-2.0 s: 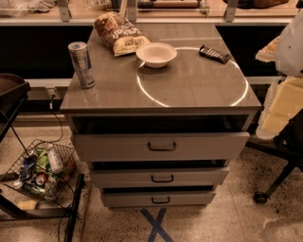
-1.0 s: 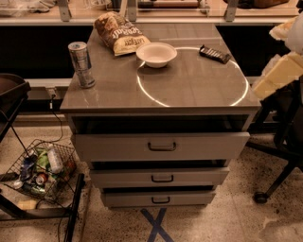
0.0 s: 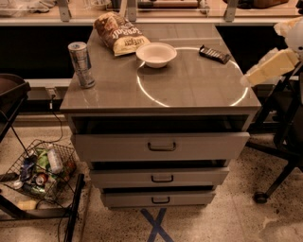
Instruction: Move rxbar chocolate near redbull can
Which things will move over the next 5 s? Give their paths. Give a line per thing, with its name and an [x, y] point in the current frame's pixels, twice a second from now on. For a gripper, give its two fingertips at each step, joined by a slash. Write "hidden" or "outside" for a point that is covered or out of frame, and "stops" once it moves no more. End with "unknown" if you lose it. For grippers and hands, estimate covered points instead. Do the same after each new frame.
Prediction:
robot gripper: [243, 82]/[276, 28] [218, 68]/[257, 32] [212, 57]/[251, 35] [210, 50]/[248, 36] [209, 52]/[246, 37] [209, 53]/[245, 38] [210, 55]/[243, 39] [211, 60]/[242, 43] [209, 63]/[239, 45] [206, 65]/[234, 45] [202, 66]/[227, 43]

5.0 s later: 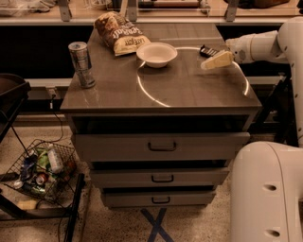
black rxbar chocolate bar: [214, 54] [214, 54] [214, 54] [214, 54] [211, 54] [207, 56] [203, 56] [204, 52] [205, 48] [222, 20] [219, 19]
robot gripper: [202, 66]/[227, 43] [201, 65]/[226, 43] [198, 64]/[225, 45] [198, 65]/[223, 47] [198, 65]/[219, 49] [199, 62]/[213, 51] [201, 59]/[208, 53] [202, 55]/[209, 48] [204, 51]/[211, 44] [221, 26]/[231, 15] [219, 26]/[230, 13]

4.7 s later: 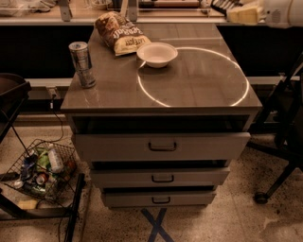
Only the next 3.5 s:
black rxbar chocolate bar: [229, 9] [215, 24] [189, 46] [163, 67] [144, 78] [129, 80] [114, 82] [113, 83]
robot gripper: [228, 16]/[238, 4] [215, 31]/[226, 17] [191, 53]/[200, 38] [167, 72]/[172, 58] [149, 81]/[151, 67] [135, 83]/[136, 68] [121, 85]/[120, 70] [120, 86]/[119, 71]

